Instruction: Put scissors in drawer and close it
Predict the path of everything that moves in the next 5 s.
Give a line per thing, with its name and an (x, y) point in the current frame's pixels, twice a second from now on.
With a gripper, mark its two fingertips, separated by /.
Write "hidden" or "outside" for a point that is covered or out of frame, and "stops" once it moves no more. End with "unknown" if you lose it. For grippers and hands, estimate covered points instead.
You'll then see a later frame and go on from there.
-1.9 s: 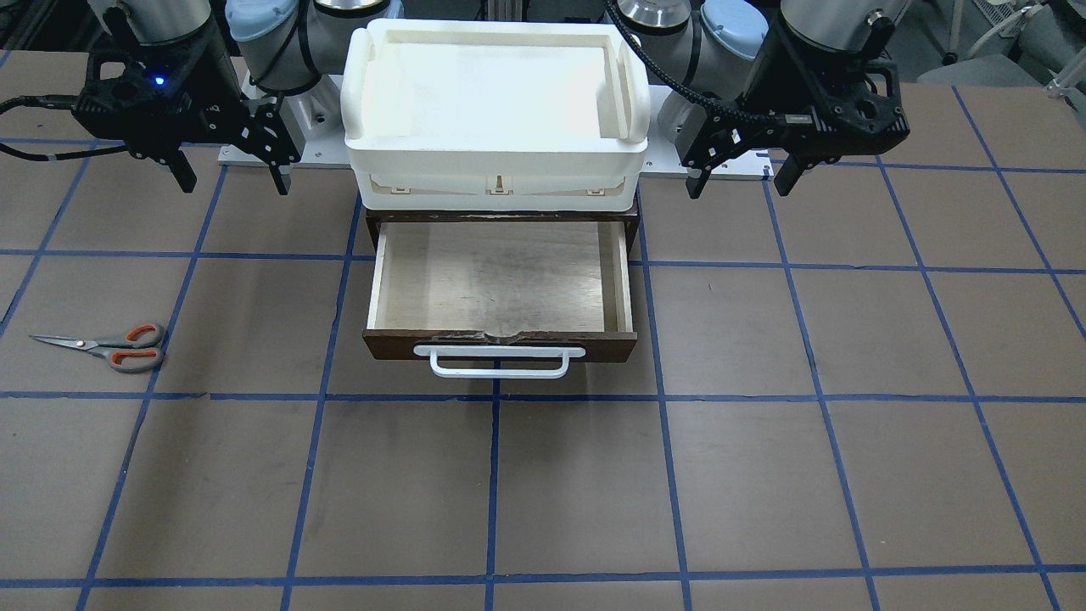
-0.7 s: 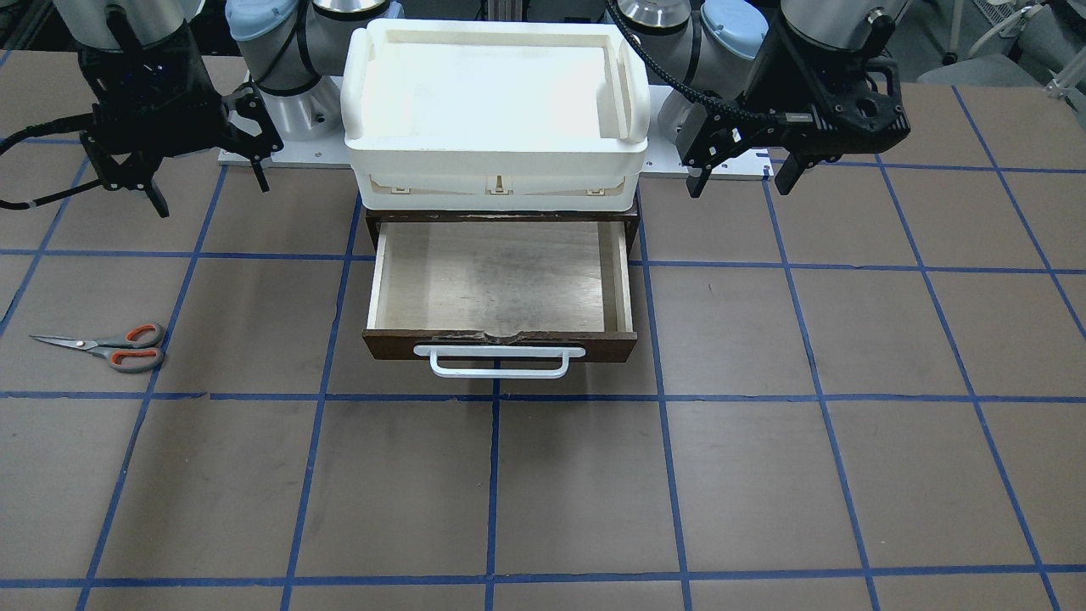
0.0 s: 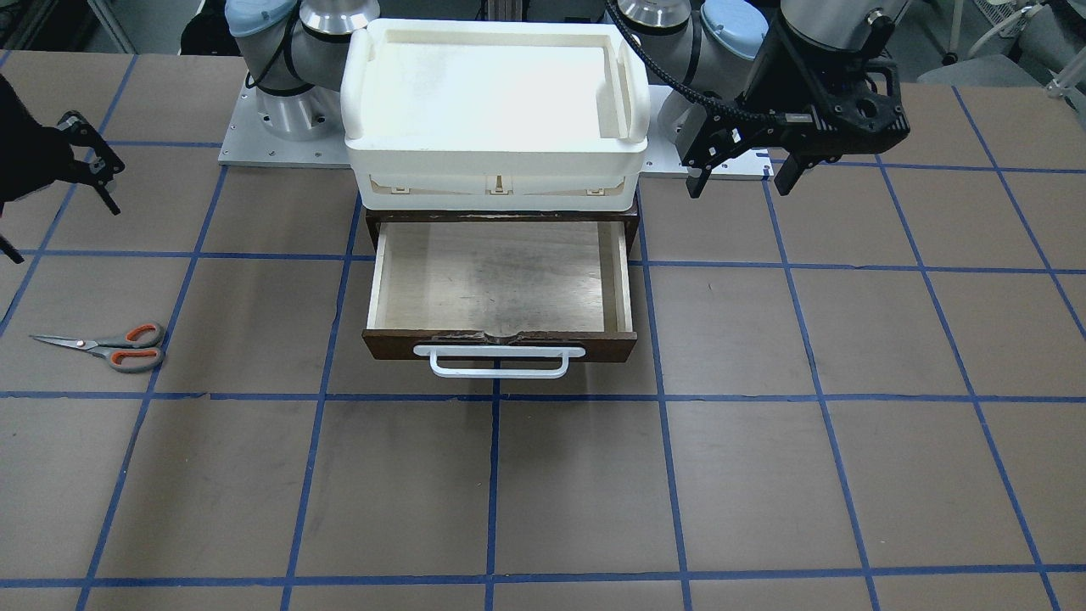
scissors with orange and grey handles: (109, 346) (109, 346) (109, 346) (109, 346) (109, 346) (109, 346) (107, 343) (106, 339) (98, 337) (63, 344) (27, 351)
robot's right gripper: (96, 194)/(8, 241) (21, 247)/outside (14, 274)/outside (21, 285)/outside (46, 279)/(20, 339) (72, 268)/(53, 326) (78, 267)/(63, 323) (75, 279)/(69, 308) (57, 284)/(54, 302) (1, 297)/outside outside

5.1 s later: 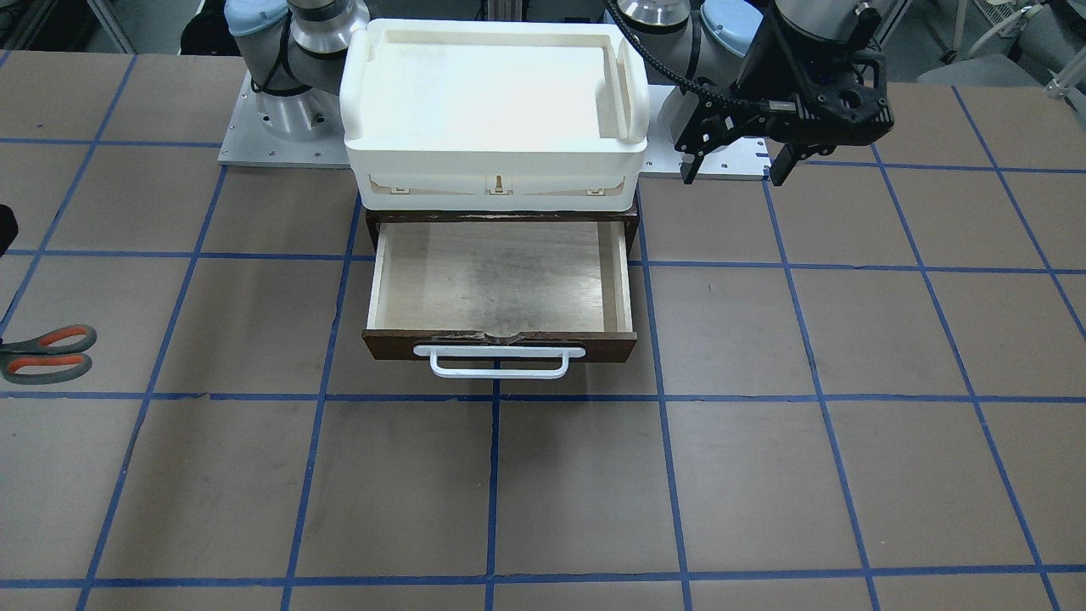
scissors with orange and grey handles: (17, 353) (194, 320) (371, 288) (471, 274) (495, 278) (506, 283) (506, 288) (506, 296) stops
robot's left gripper: (747, 191)/(673, 189) (747, 190)/(673, 188) (745, 188)/(672, 187) (746, 188)/(673, 186) (746, 188)/(672, 186) (745, 188)/(672, 186) (746, 189)/(673, 187) (745, 205)/(672, 205) (703, 261)/(630, 267) (593, 339)/(523, 351) (548, 380)/(482, 395)
robot's right gripper: outside (182, 300)/(175, 322) (375, 262)/(372, 282) (454, 249)/(453, 269) (476, 252)/(476, 271) (477, 257)/(477, 275) (478, 249)/(479, 281) (466, 233)/(452, 295) (390, 255)/(329, 304) (321, 261)/(232, 275) (276, 243)/(185, 243)

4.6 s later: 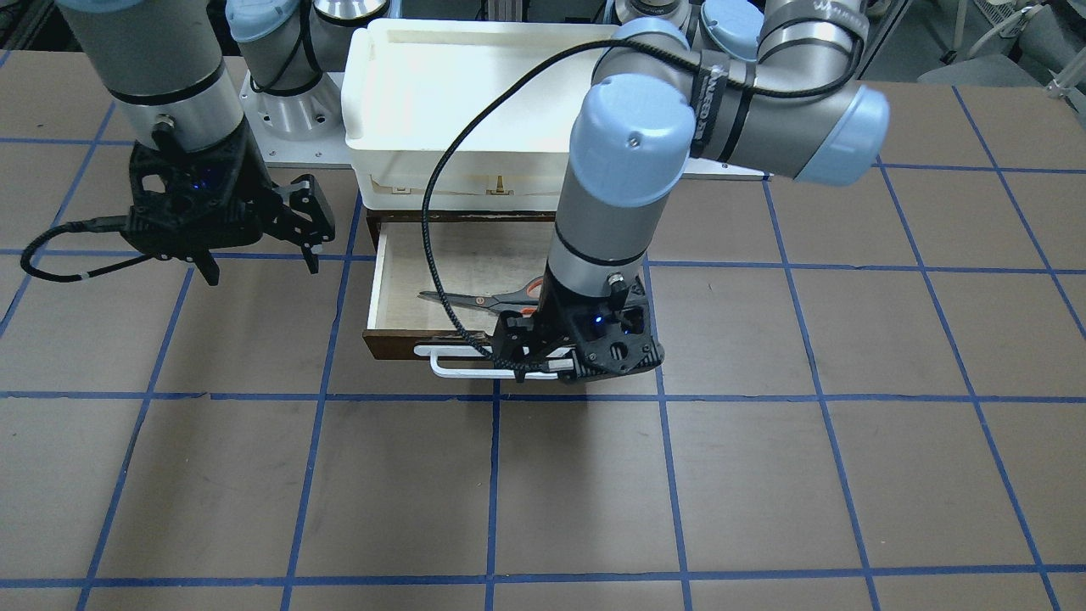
wooden drawer with white handle: (501, 295) (501, 295) (501, 289) (503, 268) (504, 248) (503, 234) stops
robot's left gripper: (578, 349)/(509, 362) (546, 384)/(480, 400) (532, 390)/(467, 400) (525, 341)/(461, 348) (526, 288)/(465, 291) (534, 244)/(474, 242) (524, 276)/(462, 273) (527, 300)/(458, 295) (621, 235)/(543, 230) (724, 211)/(647, 204) (743, 203)/(666, 197)
robot's right gripper: (308, 259)/(218, 268) (274, 235)/(183, 236) (269, 215)/(176, 214) stops

